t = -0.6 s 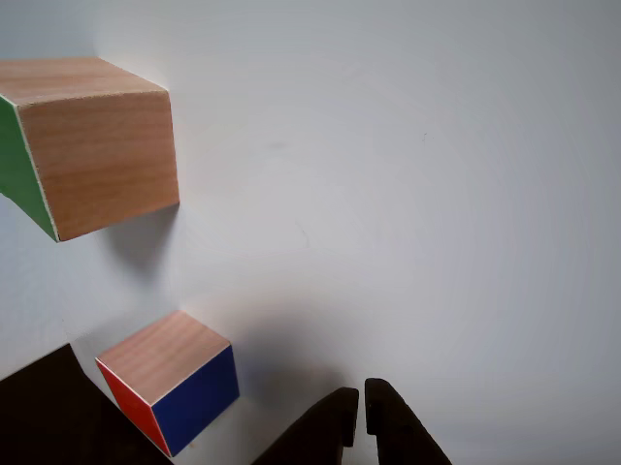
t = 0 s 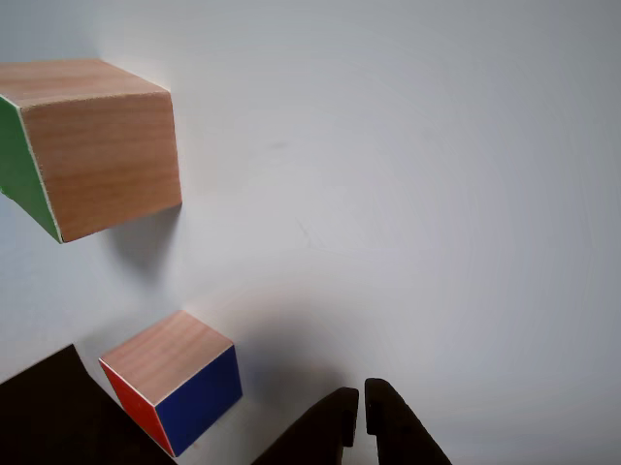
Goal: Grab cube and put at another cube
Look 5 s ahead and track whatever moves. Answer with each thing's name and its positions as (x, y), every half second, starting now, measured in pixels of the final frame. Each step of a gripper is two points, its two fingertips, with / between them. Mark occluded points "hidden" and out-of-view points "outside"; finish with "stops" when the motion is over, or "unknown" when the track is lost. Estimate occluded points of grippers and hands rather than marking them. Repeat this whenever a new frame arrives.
wooden cube with green face: (82, 145) (156, 179) (229, 212) (265, 269) (247, 362) (230, 436) (236, 426) (259, 412) stops
black robot gripper: (351, 389)/(373, 380) (253, 389)/(373, 377) (155, 389)/(374, 375) (95, 390)/(375, 373) (93, 390)/(375, 373) (92, 390)/(375, 373) (105, 386)/(375, 373) (122, 380)/(375, 373) stops

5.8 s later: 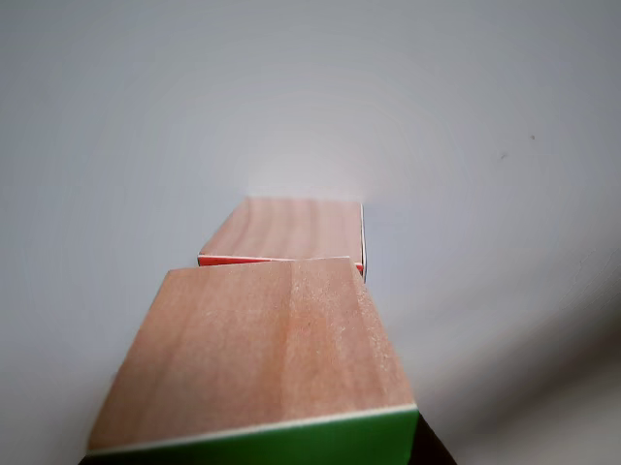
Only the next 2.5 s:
wooden cube with green face: (260, 412) (233, 378) (337, 347) (441, 316) (250, 409) (136, 463)
black robot gripper: (122, 380)/(375, 373) (97, 388)/(375, 373) (161, 382)/(374, 375) (225, 376)/(374, 378) (306, 384)/(373, 378) (355, 389)/(373, 379)

